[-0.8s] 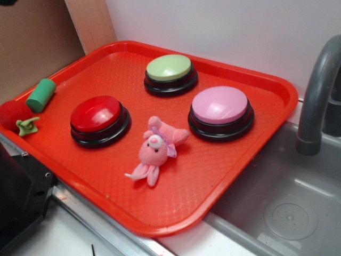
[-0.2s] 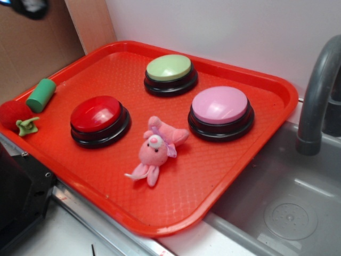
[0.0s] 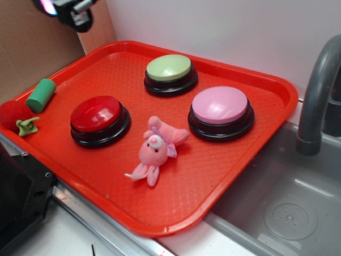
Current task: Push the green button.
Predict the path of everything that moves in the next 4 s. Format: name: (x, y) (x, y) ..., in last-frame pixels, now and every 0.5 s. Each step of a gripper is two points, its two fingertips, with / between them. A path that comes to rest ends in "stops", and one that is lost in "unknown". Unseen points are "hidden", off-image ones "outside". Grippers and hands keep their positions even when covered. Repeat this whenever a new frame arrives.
robot's right gripper: (60, 16)/(84, 27) (117, 41)/(134, 53) (143, 63)/(159, 79) (151, 68)/(167, 83) (151, 51)/(168, 66) (159, 57)/(176, 72) (141, 38)/(159, 55) (118, 9)/(139, 23) (110, 3)/(134, 13)

